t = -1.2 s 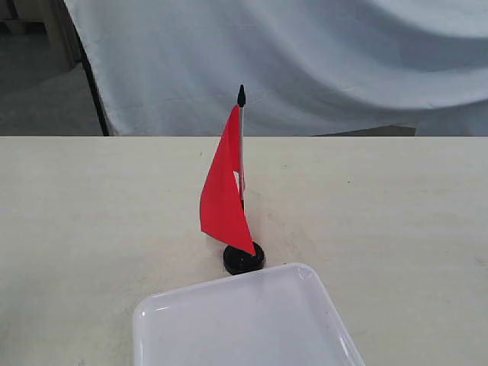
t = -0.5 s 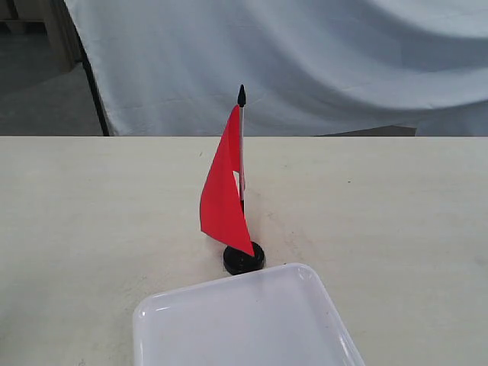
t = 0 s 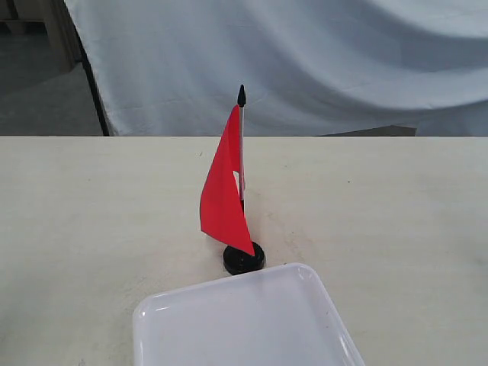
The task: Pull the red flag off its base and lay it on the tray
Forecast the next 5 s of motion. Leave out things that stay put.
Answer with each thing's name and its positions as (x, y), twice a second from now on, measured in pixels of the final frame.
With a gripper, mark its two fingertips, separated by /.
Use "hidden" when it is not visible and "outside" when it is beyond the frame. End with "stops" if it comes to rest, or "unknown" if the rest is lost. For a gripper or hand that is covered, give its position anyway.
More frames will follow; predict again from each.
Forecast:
red flag on a pole: (227, 187) (227, 187) (228, 175) (229, 164) (240, 145) (285, 124) (291, 221) (248, 335) (254, 322) (261, 315) (263, 314)
robot's right gripper: outside (307, 210)/(307, 210) (246, 246)/(282, 203) (209, 211)/(256, 176) (236, 153)/(238, 151) (329, 146)/(330, 144) (334, 231)/(334, 228) (296, 306)/(295, 303) (273, 301)/(272, 298) (282, 325)/(269, 267) (264, 298)/(257, 234)

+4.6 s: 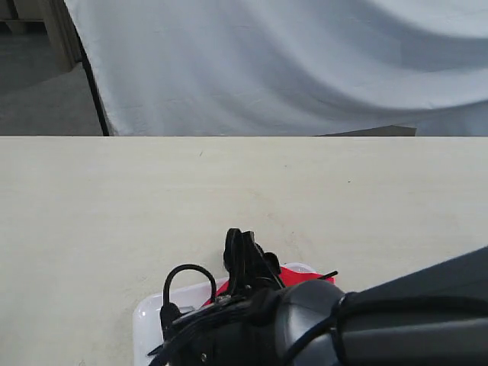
robot's right gripper: (277, 326)/(263, 267) (259, 277)/(258, 218) (379, 184)/(379, 184) outside outside outside outside outside outside outside outside

